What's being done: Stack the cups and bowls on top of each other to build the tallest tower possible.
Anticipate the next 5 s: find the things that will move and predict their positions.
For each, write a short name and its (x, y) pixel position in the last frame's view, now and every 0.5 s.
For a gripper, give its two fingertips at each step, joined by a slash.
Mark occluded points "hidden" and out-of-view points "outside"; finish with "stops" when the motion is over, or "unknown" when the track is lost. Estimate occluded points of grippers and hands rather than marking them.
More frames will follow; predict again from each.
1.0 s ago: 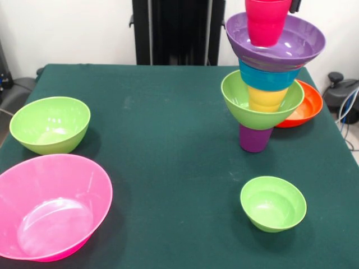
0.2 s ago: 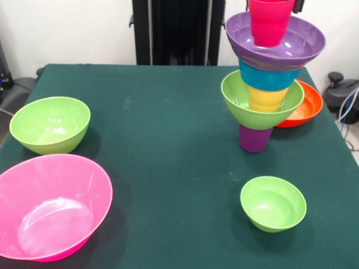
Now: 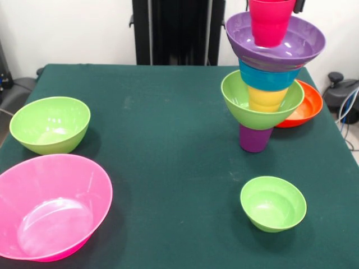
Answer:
pink cup: (271, 18) (269, 24) (269, 28) (269, 31) stops
gripper: (295, 13)/(295, 13) (294, 17)/(294, 17) (291, 27)/(291, 27) (291, 28)/(291, 28) (292, 29)/(292, 29) (303, 34)/(279, 31) (302, 35)/(278, 32) (316, 5)/(290, 2) outside outside outside

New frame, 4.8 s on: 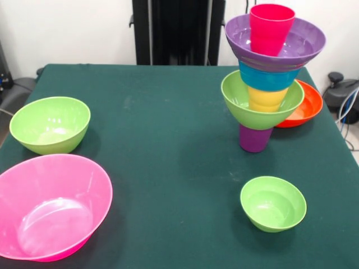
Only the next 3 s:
gripper: outside outside outside outside outside (132, 14)/(107, 11) (122, 34)/(98, 31)

